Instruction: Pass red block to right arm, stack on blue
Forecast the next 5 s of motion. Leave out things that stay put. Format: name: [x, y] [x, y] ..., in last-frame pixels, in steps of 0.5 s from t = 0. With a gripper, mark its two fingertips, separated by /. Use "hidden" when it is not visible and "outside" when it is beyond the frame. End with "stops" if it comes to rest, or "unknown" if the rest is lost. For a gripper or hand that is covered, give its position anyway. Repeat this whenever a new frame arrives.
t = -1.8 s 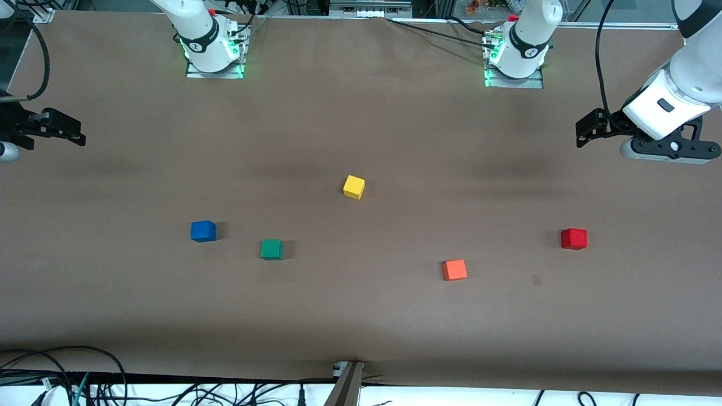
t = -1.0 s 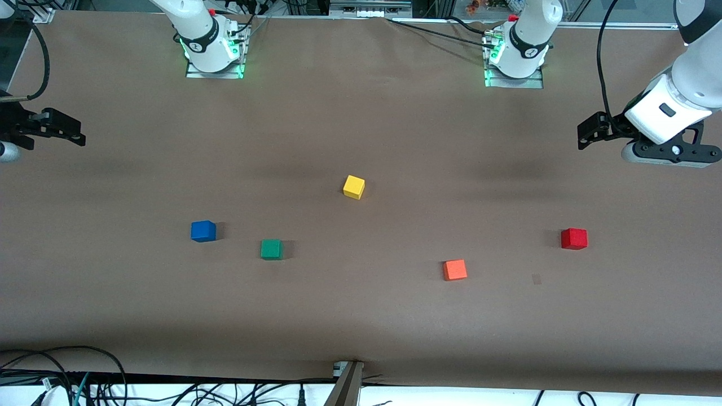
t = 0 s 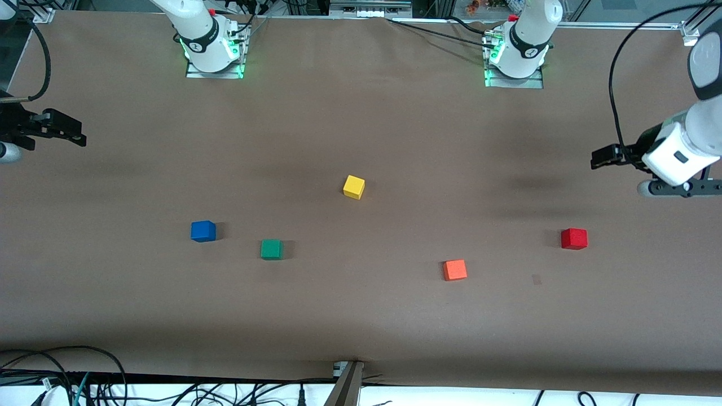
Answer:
red block: [574, 239] [574, 239] [574, 239] [574, 239] [574, 239] [575, 241] [576, 244] [552, 250] [517, 241] [454, 221] [393, 197]
robot's left gripper: [593, 164]/[634, 164] [591, 200]/[629, 199] [582, 227]/[616, 228] [558, 233]/[588, 235] [559, 241]/[589, 243] [561, 239]/[586, 244] [565, 244]/[583, 249] [533, 249]/[550, 258] [505, 236]/[518, 252] [441, 208]/[447, 230] [382, 187]/[384, 211]
robot's right gripper: [36, 146]/[83, 142] [39, 149]/[85, 145] [56, 157]/[100, 153] [60, 157]/[104, 153] [65, 161]/[108, 156] [81, 162]/[121, 156] [119, 168]/[152, 162] [174, 172]/[198, 164] [227, 169]/[244, 160] [269, 173]/[279, 168] [306, 183]/[312, 183]

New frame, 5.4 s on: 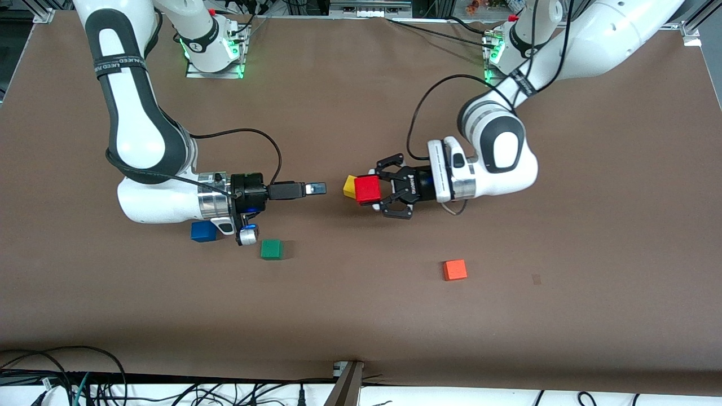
red block: [368, 189] [347, 190] [342, 191] [340, 192] [340, 192] [341, 193] [338, 196] [318, 204] [279, 215] [238, 218] [197, 219]
robot's left gripper: [358, 182]/[361, 205] [334, 184]/[339, 208] [330, 184]/[334, 208] [328, 184]/[333, 207] [328, 184]/[333, 208] [329, 183]/[334, 209] [333, 178]/[342, 218] [354, 196]/[367, 237] [379, 205]/[388, 246] [394, 210]/[401, 249] [404, 211]/[412, 248]
robot's right gripper: [320, 186]/[326, 187] [325, 193]/[331, 193] [324, 196]/[330, 195] [328, 194]/[334, 191] [334, 190]/[339, 187] [336, 189]/[340, 186] [332, 190]/[337, 187] [310, 201]/[317, 197] [269, 212]/[282, 206] [224, 218]/[241, 212] [180, 217]/[199, 213]

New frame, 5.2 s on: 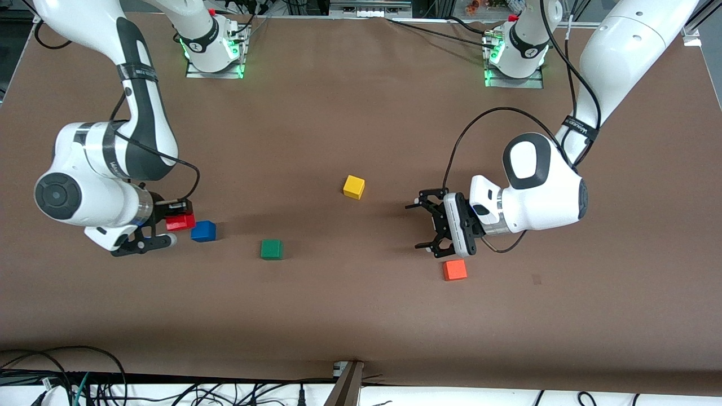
red block: [180, 219] [179, 223] [191, 223] stops
robot's left gripper: [407, 208]/[416, 244] [432, 190]/[444, 224] [478, 171]/[502, 199] [534, 163]/[575, 183] [554, 163]/[599, 178] [574, 132]/[621, 140] [591, 127]/[638, 132] [584, 128]/[630, 132] [575, 128]/[622, 132] stops
robot's right gripper: [167, 215]/[187, 212] [167, 219]/[186, 218] [181, 219]/[200, 218] [185, 219]/[203, 218] [185, 219]/[203, 218] [185, 219]/[203, 218] [185, 220]/[203, 219] [184, 220]/[203, 219] [185, 220]/[203, 220] [184, 221]/[203, 220] [174, 224]/[206, 222]

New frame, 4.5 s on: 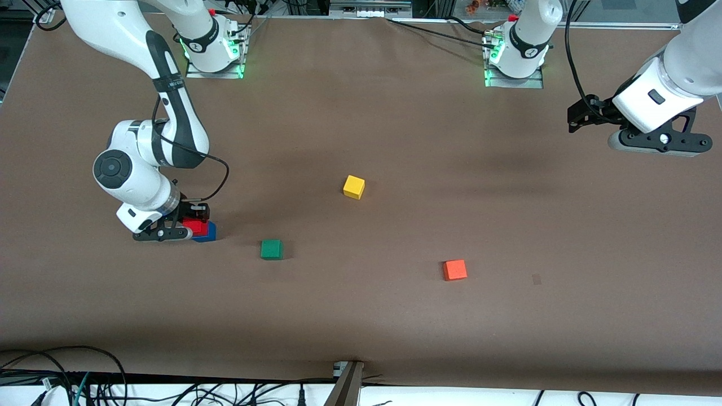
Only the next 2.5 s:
robot's left gripper: [572, 127]/[618, 132] [572, 128]/[618, 132] [572, 129]/[619, 133] [575, 130]/[621, 135] [583, 136]/[630, 138] [584, 145]/[631, 146]
robot's right gripper: [184, 221]/[203, 220] [174, 224]/[206, 222] [143, 213]/[179, 211] [98, 183]/[139, 181] [55, 153]/[100, 150] [31, 121]/[76, 118]

